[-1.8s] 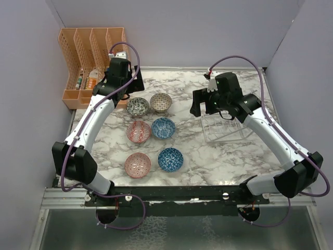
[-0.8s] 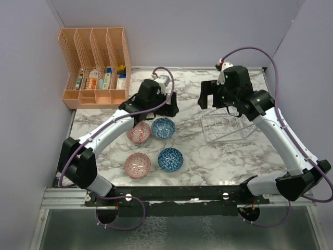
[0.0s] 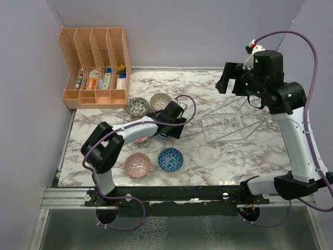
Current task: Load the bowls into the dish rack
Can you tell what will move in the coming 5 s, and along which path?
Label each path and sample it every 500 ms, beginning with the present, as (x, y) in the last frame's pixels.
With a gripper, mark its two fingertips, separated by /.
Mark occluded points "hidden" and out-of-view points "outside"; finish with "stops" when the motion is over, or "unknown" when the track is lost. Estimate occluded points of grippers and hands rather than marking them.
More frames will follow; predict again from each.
blue-and-white patterned bowl: (163, 128) (163, 128) (171, 119) (182, 116) (202, 121) (212, 116) (211, 117) (211, 118) (213, 119) (214, 120) (215, 122)
robot's left gripper: (171, 131)/(179, 135) (170, 132)/(172, 133) (173, 128)/(173, 128) (199, 113)/(199, 113) (204, 112)/(205, 112) (211, 105)/(211, 105) (207, 108)/(207, 108) (208, 108)/(208, 108) (210, 108)/(210, 107) (210, 110)/(210, 110) (211, 111)/(211, 111)
robot's right gripper: (218, 84)/(238, 86) (220, 84)/(241, 85) (226, 80)/(247, 83) (228, 78)/(249, 81) (226, 82)/(246, 85) stops

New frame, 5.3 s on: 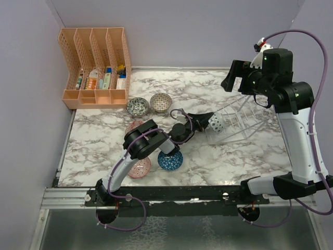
blue bowl with red diamond exterior: (171, 159) (171, 159) (171, 159) (171, 159) (171, 159) (171, 159) (171, 159) (170, 159) (173, 148) (183, 121) (209, 113)
robot's left gripper: (213, 113)/(212, 113) (216, 116)/(216, 116) (218, 122)/(217, 117) (216, 126)/(216, 112) (204, 125)/(209, 111) (184, 122)/(198, 117) (176, 161)/(191, 167) (173, 165)/(182, 169) (178, 163)/(178, 163) (198, 124)/(198, 124) (212, 102)/(212, 102)
robot's right gripper: (223, 83)/(243, 85) (223, 82)/(243, 84) (220, 83)/(240, 85) (219, 82)/(239, 84) (219, 82)/(239, 84) (220, 82)/(239, 83) (220, 82)/(239, 84) (220, 83)/(239, 84) (224, 81)/(243, 82) (228, 70)/(248, 72) (226, 66)/(246, 67)

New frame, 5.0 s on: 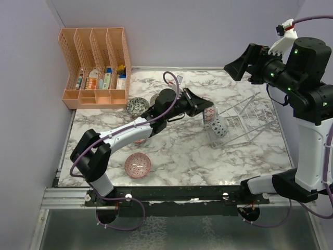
blue bowl with red diamond exterior: (210, 113) (219, 104) (225, 111) (227, 115) (228, 116) (227, 119) (226, 121) stops
robot's left gripper: (211, 103)/(212, 103) (219, 96)/(219, 96) (222, 102)/(222, 102) (224, 106)/(224, 106) (225, 106)/(225, 106) (225, 110)/(225, 110) (225, 111)/(224, 110) (224, 115)/(224, 111) (222, 117)/(224, 113) (215, 118)/(219, 113) (194, 121)/(200, 115)
robot's right gripper: (226, 66)/(246, 67) (225, 67)/(244, 69) (225, 68)/(244, 69) (223, 68)/(243, 70) (224, 69)/(243, 70) (223, 70)/(242, 71) (222, 71)/(242, 72) (222, 71)/(242, 72) (222, 71)/(241, 72) (222, 73)/(241, 74) (220, 75)/(238, 75)

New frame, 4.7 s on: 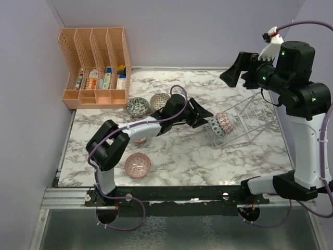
red patterned bowl with grey exterior: (138, 132) (138, 132) (138, 132) (138, 132) (138, 132) (142, 125) (183, 103) (217, 101) (235, 106) (237, 113) (237, 116)
robot's left gripper: (208, 120)/(212, 115) (169, 112)/(177, 108) (135, 133)/(147, 132) (141, 129)/(154, 131) (144, 136)/(149, 136) (150, 131)/(150, 131) (191, 95)/(191, 95) (224, 93)/(224, 93) (236, 97)/(236, 97) (235, 102)/(235, 102) (237, 107)/(237, 106)
robot's right gripper: (222, 75)/(241, 75) (218, 77)/(236, 76) (214, 80)/(230, 79) (214, 80)/(230, 79) (214, 80)/(230, 79) (216, 78)/(232, 78) (221, 66)/(238, 65) (222, 65)/(238, 65) (225, 67)/(241, 67) (224, 70)/(241, 70) (223, 72)/(240, 72)

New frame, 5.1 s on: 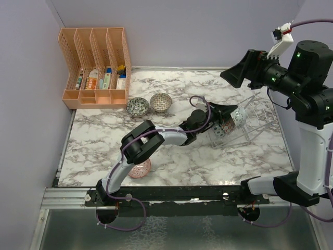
pink floral bowl with dotted exterior: (138, 165) (138, 165) (138, 165) (138, 165) (138, 165) (138, 165) (138, 165) (138, 165) (136, 165) (156, 144) (180, 125)
robot's left gripper: (236, 106)/(236, 106) (235, 108)/(235, 107) (235, 112)/(235, 109) (232, 117)/(234, 108) (227, 119)/(230, 109) (214, 116)/(220, 106) (168, 123)/(180, 118) (144, 159)/(157, 158) (148, 165)/(151, 165) (167, 146)/(167, 146) (190, 122)/(190, 122)
robot's right gripper: (222, 72)/(240, 72) (221, 74)/(238, 73) (220, 75)/(237, 75) (218, 77)/(235, 77) (219, 77)/(236, 77) (218, 78)/(235, 77) (217, 78)/(233, 77) (215, 79)/(229, 78) (215, 78)/(230, 77) (216, 74)/(232, 73) (221, 69)/(238, 68)

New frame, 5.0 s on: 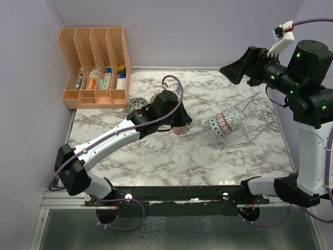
pink floral bowl with dotted exterior: (182, 123) (229, 99) (242, 101) (246, 108) (245, 111) (244, 113) (241, 115) stops
robot's left gripper: (191, 120)/(191, 120) (227, 93)/(227, 93) (241, 96)/(241, 96) (241, 100)/(241, 100) (240, 104)/(240, 104) (239, 105)/(239, 105) (238, 110)/(238, 108) (235, 111)/(237, 106) (235, 111)/(239, 104) (228, 118)/(234, 110) (210, 108)/(221, 101)
robot's right gripper: (222, 68)/(239, 68) (226, 62)/(243, 63) (226, 63)/(242, 64) (225, 66)/(242, 66) (225, 66)/(242, 66) (223, 68)/(241, 68) (223, 69)/(240, 68) (222, 70)/(239, 69) (222, 72)/(239, 72) (222, 75)/(239, 74) (223, 72)/(240, 71)

